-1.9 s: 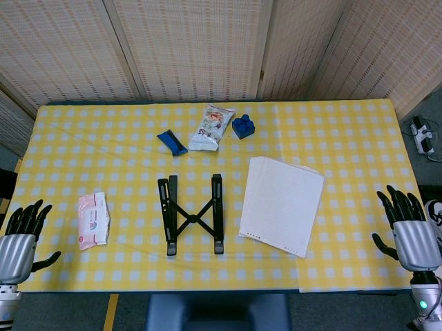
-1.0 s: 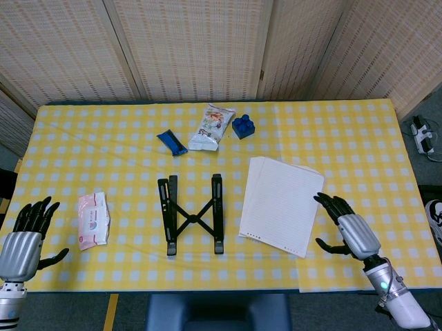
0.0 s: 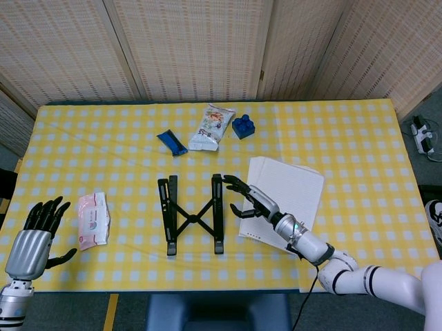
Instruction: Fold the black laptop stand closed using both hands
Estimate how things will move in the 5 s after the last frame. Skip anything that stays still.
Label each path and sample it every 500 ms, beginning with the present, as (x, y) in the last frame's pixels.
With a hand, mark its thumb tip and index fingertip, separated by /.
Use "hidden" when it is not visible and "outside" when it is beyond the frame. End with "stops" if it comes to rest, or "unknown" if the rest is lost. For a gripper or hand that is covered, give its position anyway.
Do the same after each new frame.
black laptop stand: (191, 215) (189, 217) (188, 220) (189, 222) (190, 223) (186, 224) (186, 229) stops
left robot hand: (76, 249)/(70, 203) (81, 249)/(77, 204) (100, 249)/(99, 203) (126, 257)/(131, 216) (142, 266)/(151, 232) (144, 267)/(153, 234) (145, 267)/(153, 234) (146, 268)/(155, 235) (152, 272)/(160, 241) (166, 277)/(172, 251) (165, 263)/(166, 250)
right robot hand: (231, 204)/(227, 187) (216, 210)/(208, 199) (214, 229)/(198, 223) (218, 249)/(200, 242) (215, 255)/(201, 248) (210, 251)/(198, 246) (214, 248)/(200, 247) (216, 249)/(202, 249) (216, 251)/(202, 248) (222, 243)/(209, 237) (226, 243)/(211, 238)

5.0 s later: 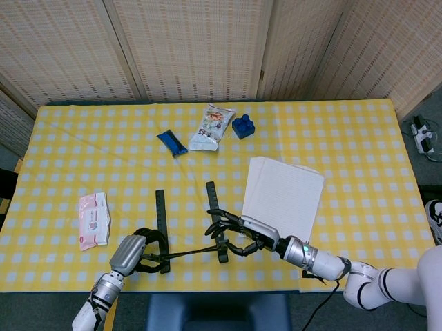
black laptop stand: (187, 231) (187, 231) (187, 231) (188, 230) (189, 227) (188, 226) (192, 223) stops
left robot hand: (165, 263)/(166, 250) (161, 263)/(163, 253) (160, 263)/(162, 253) (160, 261)/(162, 252) (159, 257)/(162, 247) (146, 251)/(153, 226) (135, 242)/(142, 215) (142, 228)/(152, 193) (162, 219)/(178, 183) (162, 219)/(182, 181) (156, 215)/(173, 179)
right robot hand: (226, 243)/(211, 238) (224, 245)/(210, 240) (225, 246)/(210, 241) (227, 247)/(212, 241) (228, 247)/(214, 237) (221, 234)/(211, 209) (230, 198)/(233, 171) (247, 204)/(236, 171) (247, 224)/(227, 197) (242, 233)/(219, 203) (240, 234)/(217, 204)

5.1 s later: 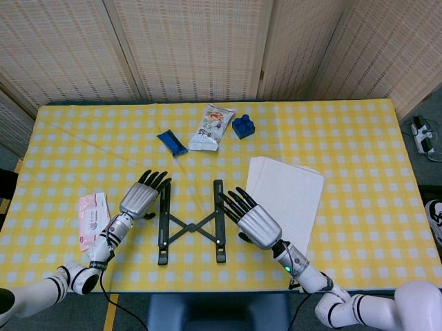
black laptop stand: (192, 223) (195, 224) (195, 224) (195, 225) (194, 227) (192, 229) (192, 231) stops
left robot hand: (155, 214)/(171, 179) (163, 217)/(178, 181) (163, 217)/(177, 181) (163, 217)/(177, 182) (166, 220)/(179, 185) (168, 223)/(181, 188) (171, 227)/(185, 191) (170, 227)/(184, 190) (154, 220)/(164, 179) (144, 216)/(151, 175) (139, 215)/(144, 174)
right robot hand: (240, 234)/(217, 203) (236, 236)/(214, 205) (232, 236)/(210, 205) (228, 237)/(205, 208) (223, 240)/(200, 211) (217, 241)/(195, 214) (212, 243)/(190, 216) (210, 245)/(187, 219) (210, 248)/(183, 230) (207, 252)/(177, 242) (206, 253)/(172, 242)

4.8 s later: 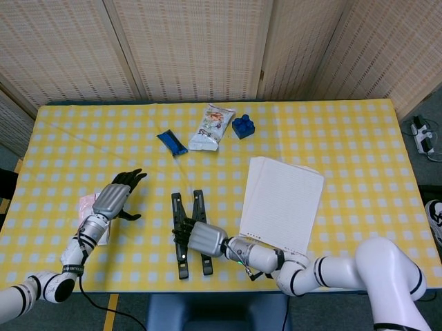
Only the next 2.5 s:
left robot hand: (141, 215)/(146, 174) (136, 214)/(140, 173) (133, 214)/(137, 172) (133, 214)/(138, 172) (135, 213)/(139, 171) (129, 211)/(133, 168)
right robot hand: (207, 252)/(175, 241) (204, 253)/(167, 245) (201, 253)/(166, 247) (199, 253)/(168, 246) (199, 251)/(170, 245) (198, 242)/(171, 228)

